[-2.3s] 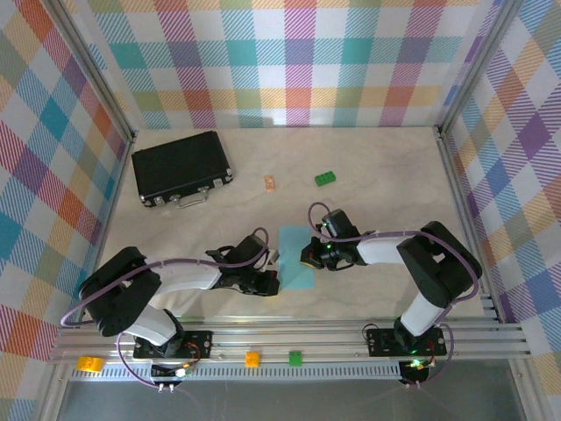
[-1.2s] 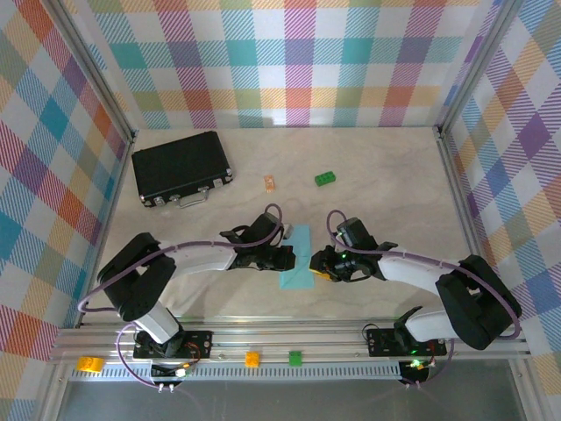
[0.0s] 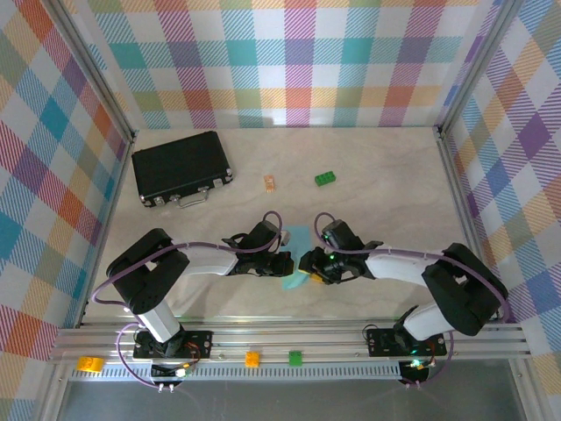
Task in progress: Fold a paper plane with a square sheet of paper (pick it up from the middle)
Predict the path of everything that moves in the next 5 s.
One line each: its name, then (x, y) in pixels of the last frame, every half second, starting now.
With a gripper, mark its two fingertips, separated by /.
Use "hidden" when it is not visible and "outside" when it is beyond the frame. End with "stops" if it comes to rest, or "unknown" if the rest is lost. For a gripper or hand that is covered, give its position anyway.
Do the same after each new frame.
light blue paper: (295, 257) (295, 258) (294, 259) (292, 258) (299, 255) (319, 246) (331, 237) (326, 246) (292, 259) stops
robot's left gripper: (292, 270)/(292, 270) (292, 270)/(292, 270) (292, 270)/(292, 270) (289, 273)/(289, 273) (284, 268)/(285, 268) (262, 259)/(265, 259) (239, 253)/(244, 252) (213, 256)/(220, 254) (209, 261)/(217, 258) (249, 266)/(255, 264) (262, 264)/(270, 260)
robot's right gripper: (299, 269)/(309, 276) (300, 259)/(308, 264) (301, 258)/(304, 260) (302, 259)/(303, 260) (305, 253)/(306, 254) (323, 243)/(324, 244) (336, 230)/(336, 230) (321, 244)/(322, 244) (265, 253)/(279, 252) (302, 257)/(302, 257) (299, 262)/(299, 262)

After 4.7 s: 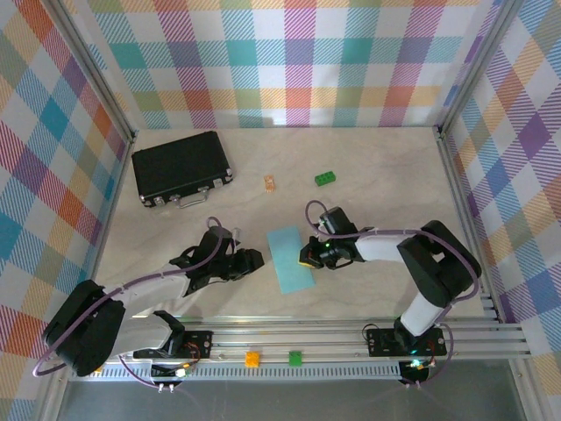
light blue paper: (290, 260) (290, 258) (291, 258) (286, 256) (280, 255) (276, 254) (278, 255) (280, 256) stops
robot's left gripper: (256, 265)/(263, 261) (268, 265)/(274, 261) (277, 263)/(281, 260) (279, 261)/(279, 261) (278, 256)/(278, 256) (268, 256)/(268, 256) (269, 256)/(269, 256) (273, 257)/(273, 257) stops
robot's right gripper: (299, 261)/(300, 261) (299, 262)/(299, 262) (299, 262)/(299, 262) (298, 259)/(303, 262) (312, 219)/(324, 221) (319, 215)/(337, 214) (304, 234)/(315, 232) (292, 284)/(300, 273) (277, 297)/(285, 278) (274, 284)/(278, 274) (276, 283)/(279, 277)

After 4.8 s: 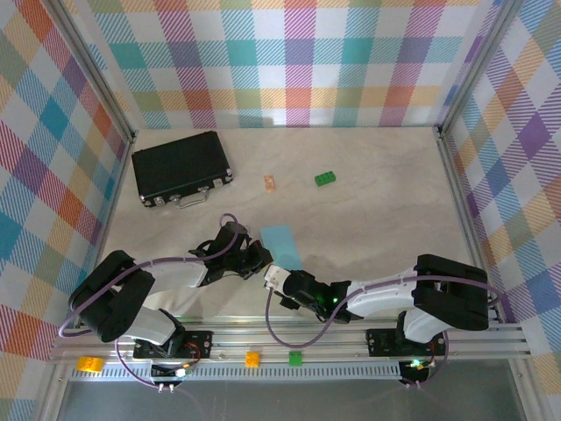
robot's left gripper: (273, 260)/(273, 260) (273, 260)/(273, 260) (262, 262)/(270, 257) (263, 235)/(266, 234) (275, 246)/(275, 246) (281, 248)/(281, 248) stops
robot's right gripper: (276, 283)/(279, 277) (277, 282)/(277, 280) (279, 282)/(280, 281) (274, 279)/(274, 279) (271, 281)/(272, 281) (271, 283)/(271, 283) (281, 275)/(281, 275) (287, 275)/(287, 274) (285, 272)/(286, 272) (289, 274)/(289, 274) (289, 274)/(290, 274)

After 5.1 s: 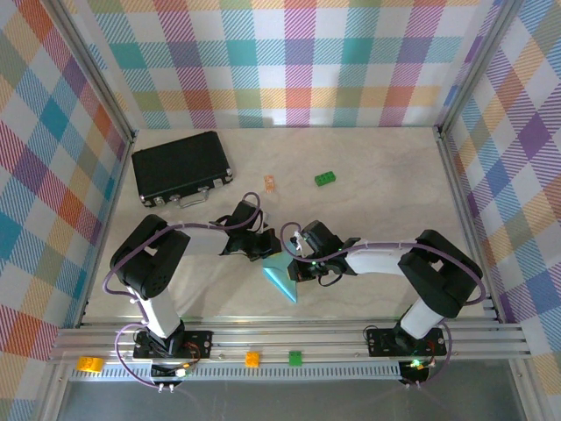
robot's left gripper: (280, 250)/(280, 250) (280, 251)/(280, 251) (280, 251)/(280, 251) (280, 252)/(280, 251) (279, 252)/(279, 252) (279, 252)/(279, 252) (279, 252)/(279, 252) (279, 251)/(279, 251) (271, 236)/(272, 235) (271, 263)/(271, 263) (274, 271)/(274, 271)

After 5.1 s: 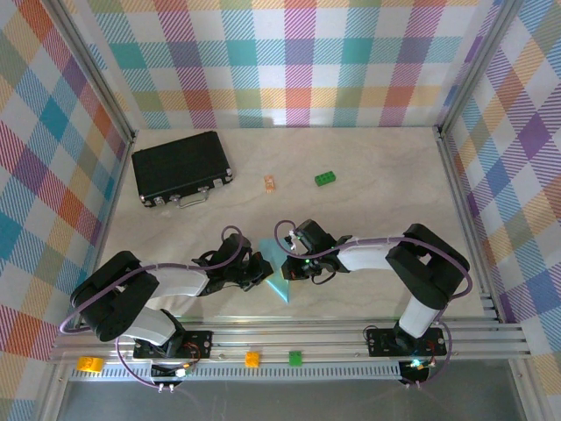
robot's right gripper: (284, 275)/(284, 275) (283, 275)/(284, 275) (283, 275)/(284, 274) (283, 274)/(284, 274) (287, 271)/(293, 270) (277, 278)/(278, 278) (276, 289)/(277, 289) (286, 296)/(287, 296) (284, 295)/(284, 295) (278, 288)/(279, 288) (278, 297)/(279, 297)

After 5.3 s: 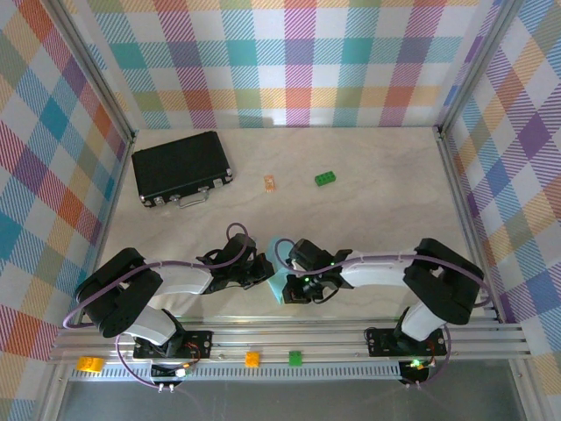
robot's right gripper: (284, 302)/(285, 302) (279, 290)/(280, 290) (266, 293)/(267, 293) (274, 301)/(274, 301) (281, 307)/(282, 307) (271, 294)/(272, 294) (280, 304)/(282, 304) (269, 290)/(271, 290) (275, 294)/(277, 294) stops

